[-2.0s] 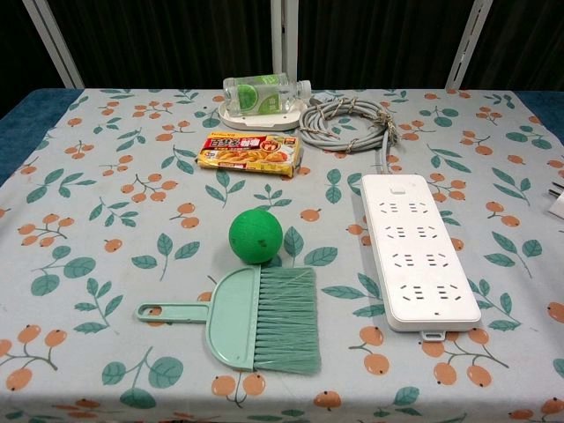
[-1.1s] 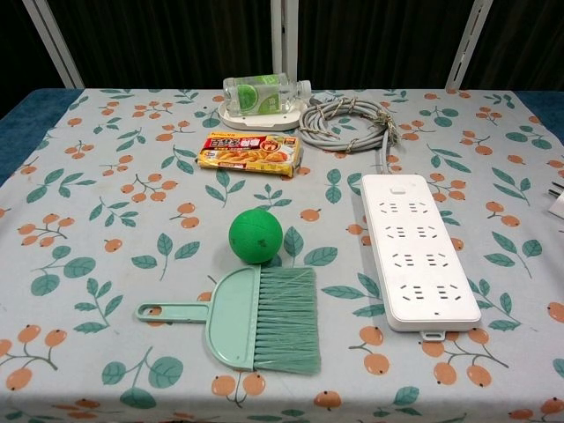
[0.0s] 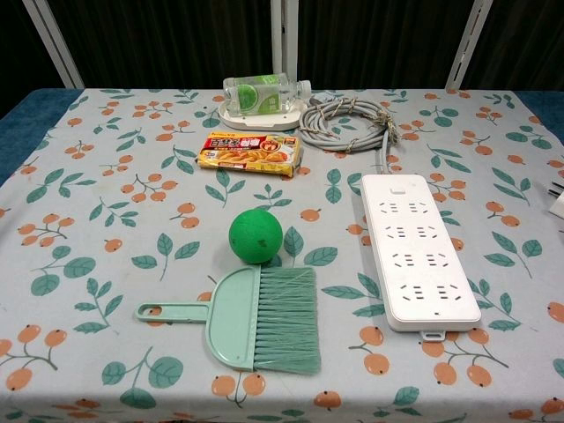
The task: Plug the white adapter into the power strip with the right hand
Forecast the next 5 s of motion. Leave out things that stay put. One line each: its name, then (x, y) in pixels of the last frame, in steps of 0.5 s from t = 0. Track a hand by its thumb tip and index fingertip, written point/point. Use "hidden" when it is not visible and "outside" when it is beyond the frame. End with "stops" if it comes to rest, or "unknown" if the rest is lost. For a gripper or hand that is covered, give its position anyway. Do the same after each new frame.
white adapter: (561, 205) (559, 211) (561, 212) (560, 212) (550, 208) (524, 206) (519, 217) (518, 219) (518, 219) (517, 219) (514, 214)
right robot hand: outside (539, 226)/(529, 204) (562, 211)/(552, 170) outside (560, 219)/(549, 189) (543, 217)/(534, 186) (541, 228)/(527, 187) (545, 236)/(525, 202) (541, 236)/(521, 203) (538, 235)/(516, 201) (529, 228)/(510, 198)

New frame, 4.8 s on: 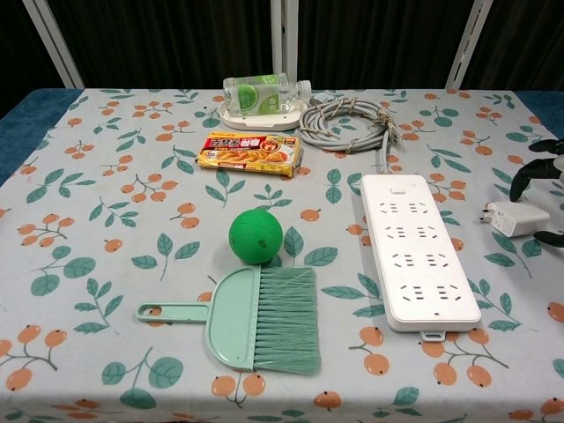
white adapter: (516, 219) (511, 206) (521, 200) (533, 181) (541, 171) (531, 183) (507, 190) (496, 196) stops
right robot hand: (535, 234)/(513, 200) (520, 218)/(505, 196) (528, 210)/(516, 188) (542, 190)/(526, 171) (555, 177)/(533, 162) (549, 186)/(526, 169) (527, 197)/(501, 175) (518, 204)/(485, 171) (520, 200)/(488, 154) (523, 197)/(511, 154) (521, 202)/(512, 169)

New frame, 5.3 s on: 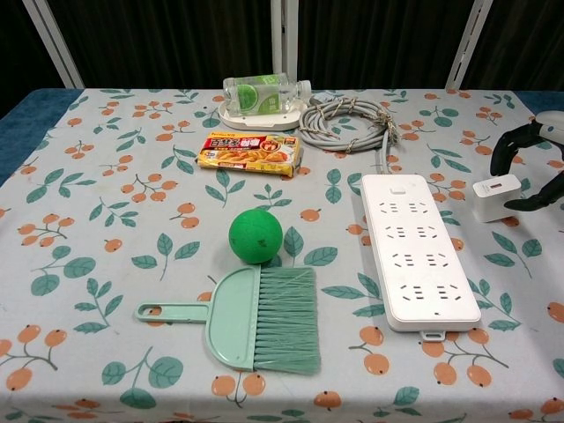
white adapter: (496, 198) (493, 197) (482, 170) (416, 179) (409, 184) (412, 188) (414, 189) (409, 192) (418, 192) (417, 190) (412, 189)
right robot hand: (506, 204)/(500, 178) (501, 202)/(496, 178) (489, 176)/(488, 152) (424, 184)/(423, 160) (416, 189)/(416, 164) (420, 193)/(419, 167) (422, 197)/(421, 170) (415, 203)/(414, 174) (425, 207)/(423, 174) (445, 191)/(434, 172) (437, 152)/(430, 155)

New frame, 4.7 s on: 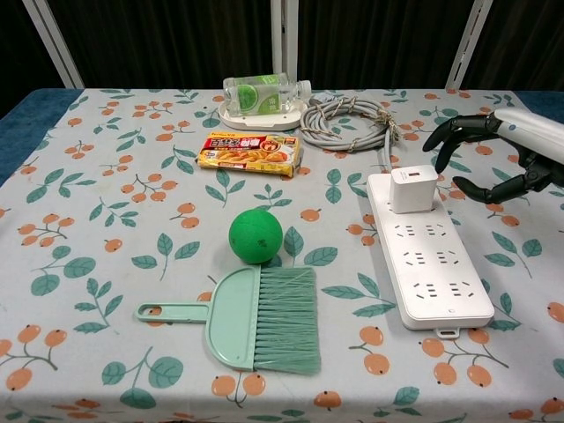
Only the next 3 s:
right robot hand: (454, 179)/(438, 171) (426, 135)/(425, 144) (382, 131)/(375, 126) (375, 137)/(368, 132) (385, 144)/(379, 138) (438, 86)/(431, 83) outside

